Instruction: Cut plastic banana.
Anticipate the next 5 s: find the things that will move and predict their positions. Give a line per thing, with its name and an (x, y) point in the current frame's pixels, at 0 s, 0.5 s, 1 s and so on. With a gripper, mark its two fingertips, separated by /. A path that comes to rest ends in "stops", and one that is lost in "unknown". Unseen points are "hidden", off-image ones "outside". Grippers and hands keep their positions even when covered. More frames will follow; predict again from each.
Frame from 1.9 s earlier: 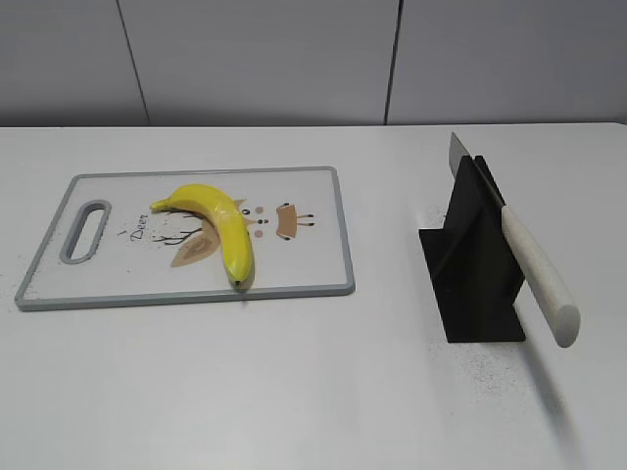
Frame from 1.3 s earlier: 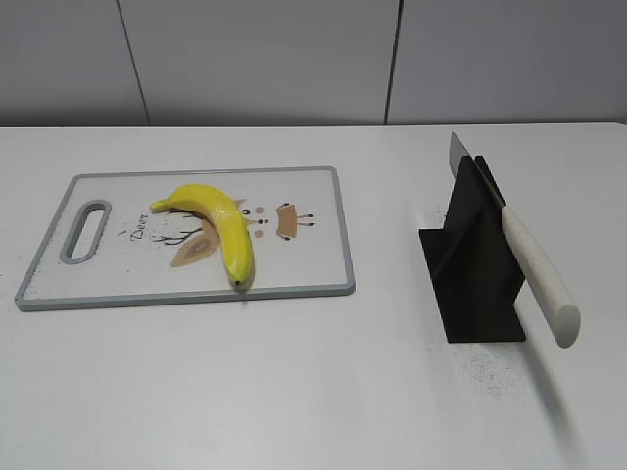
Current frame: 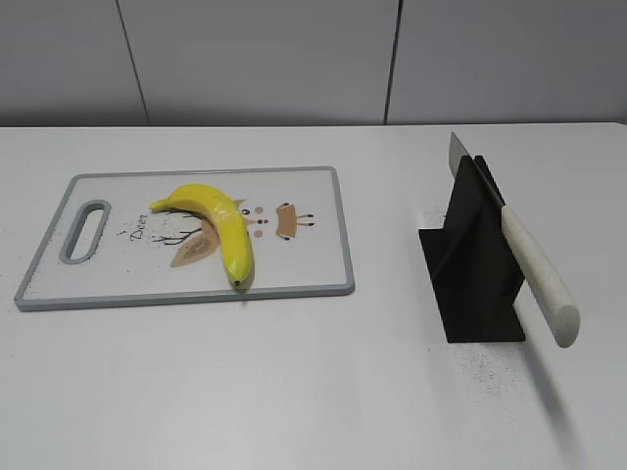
knife with white handle: (513, 233) (513, 233) (513, 233) (513, 233) (513, 233) (516, 229) (531, 192) (481, 144) (410, 93) (334, 67) (256, 92)
robot's left gripper: outside outside outside outside outside outside outside outside outside outside (57, 29)/(67, 77)
robot's right gripper: outside outside (555, 290)/(618, 284) (509, 312)/(570, 306) (499, 323)/(559, 321) (519, 320)/(543, 321) (530, 279)/(555, 280) (547, 176)/(572, 174) (486, 146)/(499, 135) (419, 115)/(423, 102) (349, 130)/(348, 117)

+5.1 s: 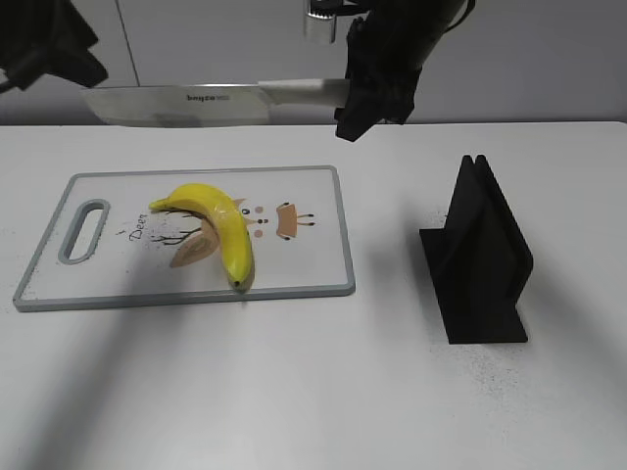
knife with white handle: (241, 102) (235, 102) (239, 111) (251, 163) (255, 181) (248, 144) (245, 119) (252, 120) (272, 110) (314, 68) (369, 38)
robot's left gripper: (95, 42)/(101, 87) (131, 105)/(131, 133) (130, 125)/(130, 126) (169, 215)/(169, 216) (172, 226)/(172, 226) (144, 153)/(144, 154) (142, 146)/(142, 147) (164, 110)/(174, 153) (113, 33)/(153, 65) outside outside
robot's right gripper: (339, 135)/(339, 122) (332, 132)/(332, 119) (334, 135)/(333, 122) (340, 205)/(339, 194) (347, 216)/(346, 206) (341, 155)/(340, 143) (341, 146)/(340, 134) (345, 145)/(345, 133) (348, 144)/(350, 133) (359, 108)/(371, 102) (390, 69)/(407, 67)

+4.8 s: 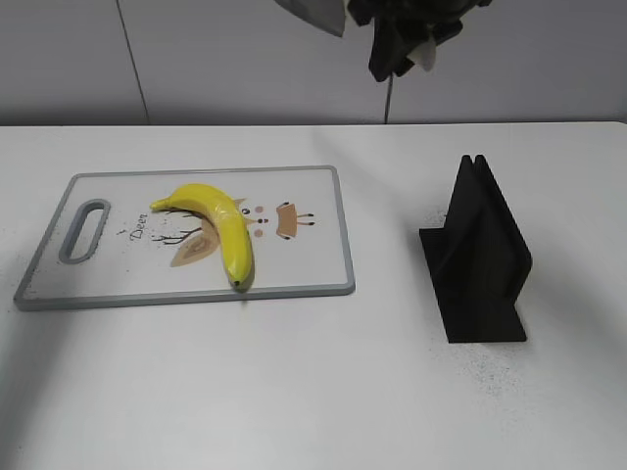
knife with white handle: (345, 18) (419, 80) (488, 138) (539, 176) (586, 221) (577, 202) (551, 222) (536, 203) (533, 169) (526, 197) (520, 225)
robot's right gripper: (374, 73)/(390, 70) (445, 119)/(466, 116) (516, 231)/(540, 229) (561, 272)/(586, 272) (612, 343)/outside (597, 316)/(623, 318) (563, 316)/(588, 317) (539, 315)/(563, 316) (540, 253)/(564, 253) (533, 282)/(557, 282) (529, 306)/(552, 307)

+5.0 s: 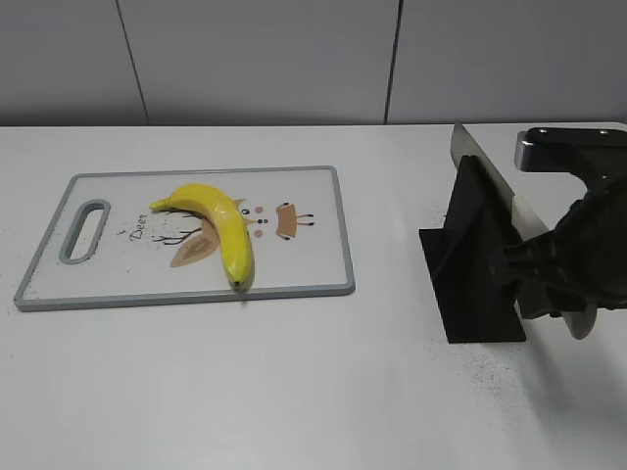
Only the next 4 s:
knife with white handle: (520, 225) (515, 235) stops
robot's right gripper: (529, 306)/(552, 307) (505, 308)/(582, 310) (510, 210)/(589, 208) outside outside outside stops

